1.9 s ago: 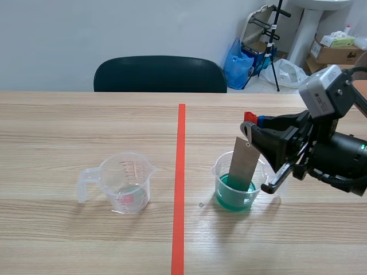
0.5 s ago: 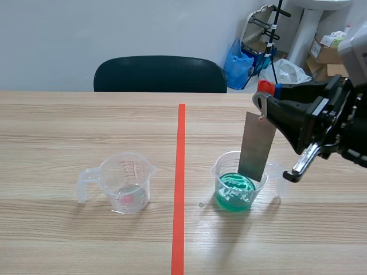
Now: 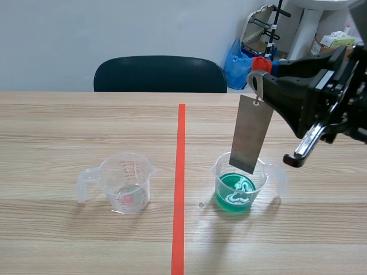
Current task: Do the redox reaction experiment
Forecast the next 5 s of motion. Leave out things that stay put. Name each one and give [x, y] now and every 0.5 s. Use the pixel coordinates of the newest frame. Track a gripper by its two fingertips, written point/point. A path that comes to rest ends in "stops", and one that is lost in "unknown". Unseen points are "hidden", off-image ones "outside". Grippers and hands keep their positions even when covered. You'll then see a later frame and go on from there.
metal plate with red hanger: [253, 124] [259, 107] stops
robot's right gripper: [258, 71]/[259, 70] [266, 45]/[267, 44] stops

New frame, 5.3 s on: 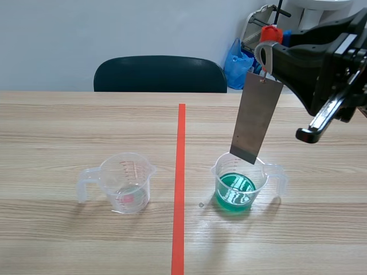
robot's left gripper: outside outside [114, 142]/[114, 142] [186, 137]/[186, 137] [202, 132]/[202, 132] [209, 129]/[209, 129] [207, 126]/[207, 126] [101, 134]/[101, 134] outside outside outside

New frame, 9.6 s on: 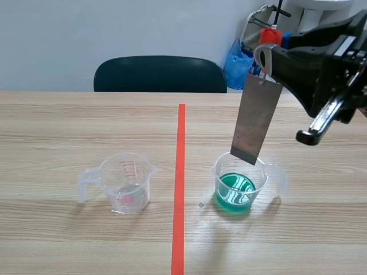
metal plate with red hanger: [258, 107] [248, 109] [200, 101] [155, 92] [124, 106] [114, 118] [105, 119] [102, 121] stops
robot's right gripper: [263, 50]/[264, 49] [245, 55]/[246, 54] [191, 42]/[192, 41] [135, 32]/[136, 30] [104, 52]/[105, 51] [93, 65]/[94, 64] [81, 68]/[82, 67] stops

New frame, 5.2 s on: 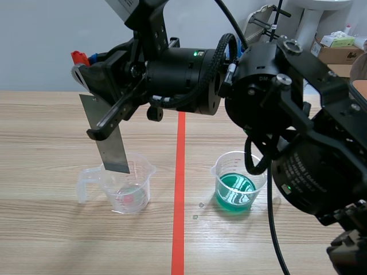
metal plate with red hanger: [102, 121] [102, 121] [102, 121] [102, 121] [102, 121] [112, 135] [119, 146] [121, 154] [122, 158] stops
robot's right gripper: [81, 68]/[82, 67] [81, 68]/[82, 67] [81, 68]/[82, 67] [81, 68]/[82, 67] [81, 68]/[82, 67] [90, 81]/[92, 80] [109, 106]/[110, 106] [103, 119]/[104, 118] [108, 118]/[109, 117] [110, 124]/[111, 123] [110, 123]/[111, 122]

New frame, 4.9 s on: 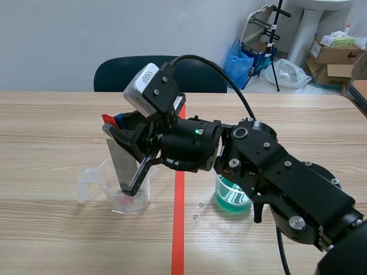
metal plate with red hanger: [122, 160] [120, 165] [116, 179] [115, 178] [115, 178] [115, 178] [115, 178] [115, 178] [115, 178] [115, 179] [114, 185]
robot's right gripper: [110, 123]/[111, 122] [110, 123]/[111, 122] [91, 157]/[124, 108] stops

